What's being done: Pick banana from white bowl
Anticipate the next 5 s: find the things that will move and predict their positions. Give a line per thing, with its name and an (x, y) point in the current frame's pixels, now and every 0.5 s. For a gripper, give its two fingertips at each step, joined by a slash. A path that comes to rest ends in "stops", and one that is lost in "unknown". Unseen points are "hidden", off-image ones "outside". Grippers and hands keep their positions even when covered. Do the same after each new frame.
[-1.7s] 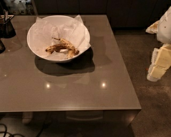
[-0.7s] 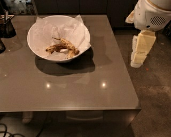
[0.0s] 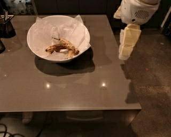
robot gripper: (123, 58)/(114, 17) (115, 51)/(106, 13) (107, 47)/(98, 11) (99, 44)/(90, 9) (92, 40)/(82, 6) (87, 39)/(77, 6) (79, 37)/(70, 7) (79, 41)/(71, 12) (77, 42)/(72, 18) (75, 42)/(71, 22) (73, 42)/(68, 23)

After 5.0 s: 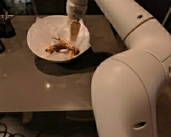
robot gripper: (73, 42)/(68, 23) (71, 43)/(66, 25) (69, 45)/(65, 28) (67, 47)/(65, 31) (67, 48)/(65, 34) (66, 49)/(65, 36) (66, 49)/(65, 38) (66, 49)/(65, 40) (65, 49)/(64, 43) stops

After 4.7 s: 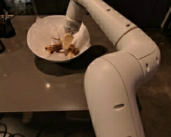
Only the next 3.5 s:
overripe brown banana: (59, 47) (60, 45) (61, 44) (61, 43) (60, 43) (57, 44) (54, 46) (50, 49)
robot gripper: (65, 49)/(65, 43) (66, 47)/(65, 42) (66, 45)/(66, 40) (67, 44)/(66, 38) (66, 44)/(66, 38) (64, 45)/(64, 39) (61, 47)/(62, 41) (58, 51)/(59, 44)

